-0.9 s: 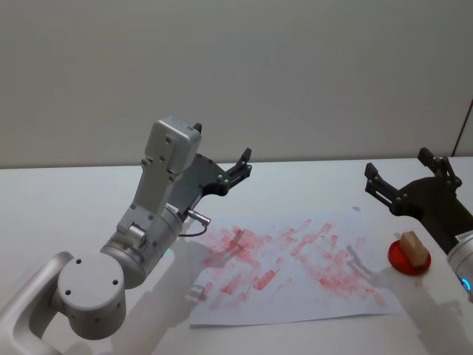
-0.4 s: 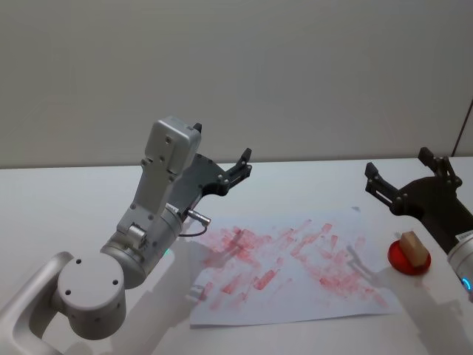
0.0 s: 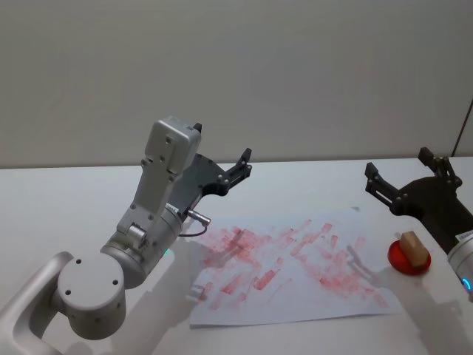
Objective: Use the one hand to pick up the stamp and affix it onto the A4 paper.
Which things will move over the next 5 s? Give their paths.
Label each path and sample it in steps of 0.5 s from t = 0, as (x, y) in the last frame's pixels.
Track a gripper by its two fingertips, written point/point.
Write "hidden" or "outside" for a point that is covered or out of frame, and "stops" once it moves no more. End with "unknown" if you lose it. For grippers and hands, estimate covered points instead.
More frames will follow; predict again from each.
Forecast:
wooden stamp block: (414, 249) (414, 249) (414, 249) (414, 249) (414, 249) (414, 249) (410, 250) (404, 252) (397, 243) (374, 222) (337, 223)
round red ink pad: (409, 257) (409, 257) (409, 257) (409, 257) (409, 257) (409, 257) (406, 259) (401, 261) stops
robot's right gripper: (369, 170)/(419, 154) (394, 192)/(445, 179) (444, 238)/outside (425, 248)/(472, 236) (402, 251)/(446, 239) (382, 251)/(423, 237) (380, 248)/(408, 238) (388, 245)/(397, 242) (385, 240)/(394, 236) (361, 216)/(369, 210) (318, 216)/(325, 209)

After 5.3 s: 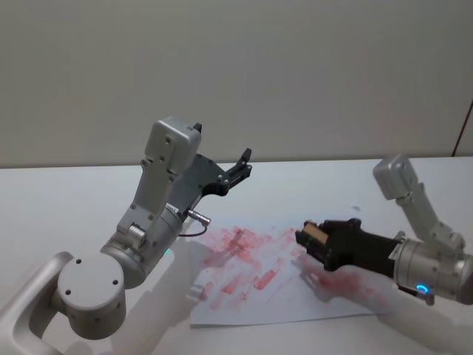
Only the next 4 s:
wooden stamp block: (316, 238) (312, 260) (314, 262) (324, 234) (345, 218) (382, 223) (419, 227) (412, 239) (406, 251)
robot's right gripper: (300, 235)/(306, 228) (294, 273)/(299, 266) (294, 274)/(299, 266) (298, 241)/(304, 233) (327, 202)/(335, 194) (375, 199)/(384, 193) (402, 220)/(412, 215) (393, 238)/(401, 233) (388, 248)/(398, 243)

